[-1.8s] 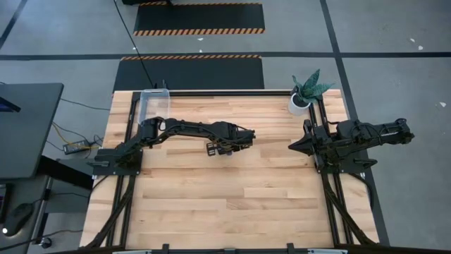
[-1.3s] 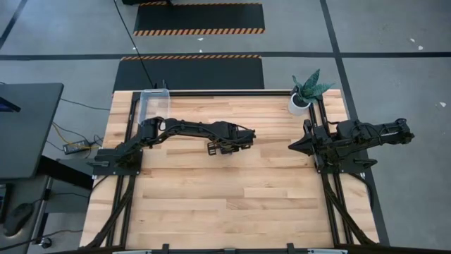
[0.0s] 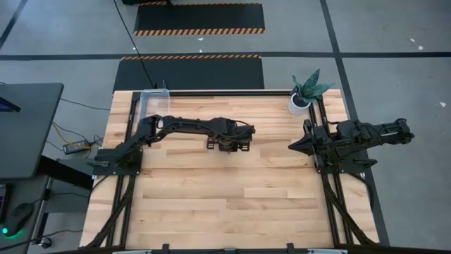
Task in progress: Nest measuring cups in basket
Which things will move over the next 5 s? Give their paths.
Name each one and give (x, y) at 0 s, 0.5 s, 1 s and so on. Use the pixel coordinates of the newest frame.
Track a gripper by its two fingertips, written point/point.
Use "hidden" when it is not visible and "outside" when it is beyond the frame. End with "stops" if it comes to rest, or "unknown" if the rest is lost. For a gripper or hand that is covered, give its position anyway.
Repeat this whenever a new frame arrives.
small dark blue measuring cup: (229, 144) hidden hidden hidden hidden hidden hidden hidden (158, 98) stops
nested measuring cup stack with green top cup: hidden (229, 132) hidden hidden hidden hidden hidden hidden (158, 101) stops
robot's left gripper: (230, 149)/(232, 149) (231, 140)/(233, 140) (231, 125)/(233, 126) (220, 111)/(222, 111) (197, 93)/(200, 93) (189, 86)/(192, 87) (186, 102)/(188, 102) (167, 111)/(168, 111) (170, 112)/(171, 112) (163, 106)/(164, 105) (164, 112)/(165, 111)
robot's right gripper: (289, 147)/(288, 146) (289, 146)/(289, 145) (289, 146)/(289, 145) (289, 146)/(289, 145) (289, 146)/(289, 145) (290, 144)/(289, 144) (290, 144)/(289, 144) (290, 143)/(289, 143) (290, 142)/(290, 141) (290, 139)/(290, 139) (289, 136)/(289, 135)

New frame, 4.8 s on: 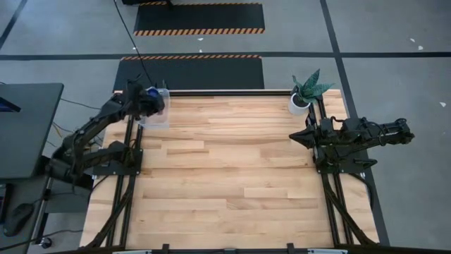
clear plastic basket: (154, 109) (154, 109) (155, 109) (155, 109) (156, 109) (159, 109) (162, 109) (163, 110) (165, 111) (166, 111) (169, 112)
small dark blue measuring cup: (154, 97) (157, 100) (157, 103) (158, 105) (158, 108) (161, 108) (164, 108) (168, 109) (171, 111) (174, 112) (177, 110)
nested measuring cup stack with green top cup: (154, 99) (156, 102) (156, 105) (156, 107) (156, 109) (158, 109) (160, 109) (162, 110) (165, 111) (167, 111) (171, 112)
robot's left gripper: (163, 108)/(164, 108) (164, 113)/(165, 112) (161, 116)/(163, 116) (162, 120)/(163, 120) (160, 121)/(164, 120) (161, 121)/(163, 121) (167, 121)/(169, 121) stops

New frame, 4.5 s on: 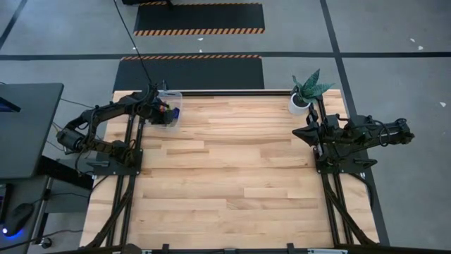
clear plastic basket: (166, 111) (169, 112) (171, 112) (173, 112) stops
small dark blue measuring cup: (174, 112) (177, 110) (179, 108) (190, 116) (223, 123) stops
nested measuring cup stack with green top cup: (167, 111) (171, 112) (175, 112) (177, 111) (178, 111) (183, 116) (189, 121) (195, 129) (204, 145) (214, 154) (220, 160)
robot's left gripper: (167, 124)/(169, 124) (168, 124)/(170, 124) (175, 121)/(177, 120) (179, 118)/(180, 117) (179, 118)/(180, 118) (182, 116)/(183, 114) (188, 113)/(188, 112) (196, 138)/(197, 137) (204, 154)/(205, 153) (214, 163)/(215, 162) (216, 171)/(218, 170)

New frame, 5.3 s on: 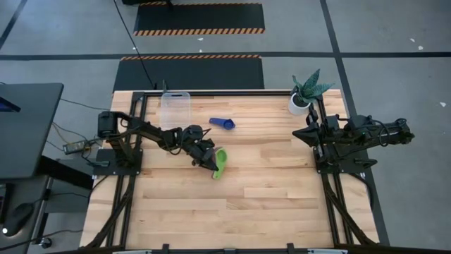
robot's left gripper: (216, 171)/(217, 171) (213, 174)/(216, 173) (211, 176)/(213, 175) (209, 175)/(212, 174) (205, 177)/(208, 176) (205, 161)/(207, 160) (200, 140)/(199, 140) (196, 135)/(196, 136) (187, 127)/(187, 129) (181, 132)/(179, 134) (180, 134)/(178, 136)
robot's right gripper: (293, 133)/(293, 132) (293, 132)/(293, 132) (293, 132)/(293, 131) (293, 132)/(293, 131) (293, 132)/(293, 132) (294, 132)/(294, 131) (293, 123)/(293, 123) (285, 128)/(285, 128) (266, 114)/(267, 114) (236, 112)/(237, 110) (232, 118)/(234, 112)

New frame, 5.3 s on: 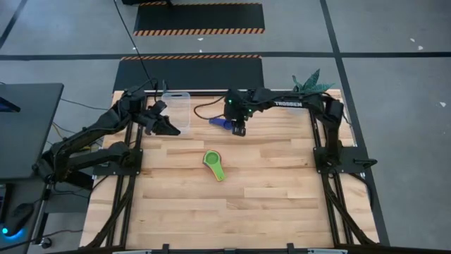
robot's left gripper: (181, 133)/(179, 134) (182, 131)/(180, 132) (182, 131)/(181, 131) (182, 131)/(181, 131) (181, 132)/(180, 133) (181, 133)/(180, 133) (179, 138)/(177, 139) (171, 148)/(170, 151) stops
robot's right gripper: (232, 126)/(233, 119) (232, 130)/(231, 124) (229, 133)/(228, 126) (230, 131)/(229, 128) (229, 130)/(229, 130) (219, 132)/(219, 132) (218, 139)/(218, 138) (216, 144)/(216, 144) (210, 149)/(211, 149) (211, 152)/(211, 152) (211, 154)/(212, 154)

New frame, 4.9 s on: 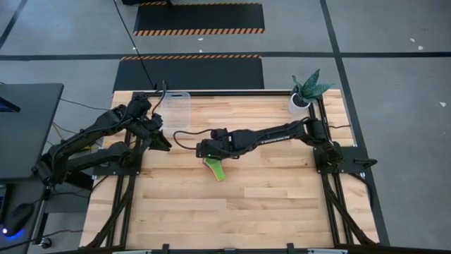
robot's left gripper: (172, 147)/(170, 150) (172, 146)/(171, 149) (172, 146)/(171, 149) (172, 146)/(171, 149) (172, 147)/(170, 150) (177, 148)/(178, 151) (180, 165)/(183, 169) (197, 174)/(199, 179) (206, 169)/(208, 173) (207, 164)/(209, 168) (207, 168)/(209, 173)
robot's right gripper: (210, 153)/(211, 153) (209, 154)/(210, 154) (208, 156)/(210, 155) (208, 154)/(210, 153) (213, 147)/(213, 147) (220, 133)/(220, 133) (217, 139)/(217, 139) (221, 142)/(221, 142) (222, 149)/(222, 149) (225, 156)/(225, 156) (232, 165)/(232, 165)

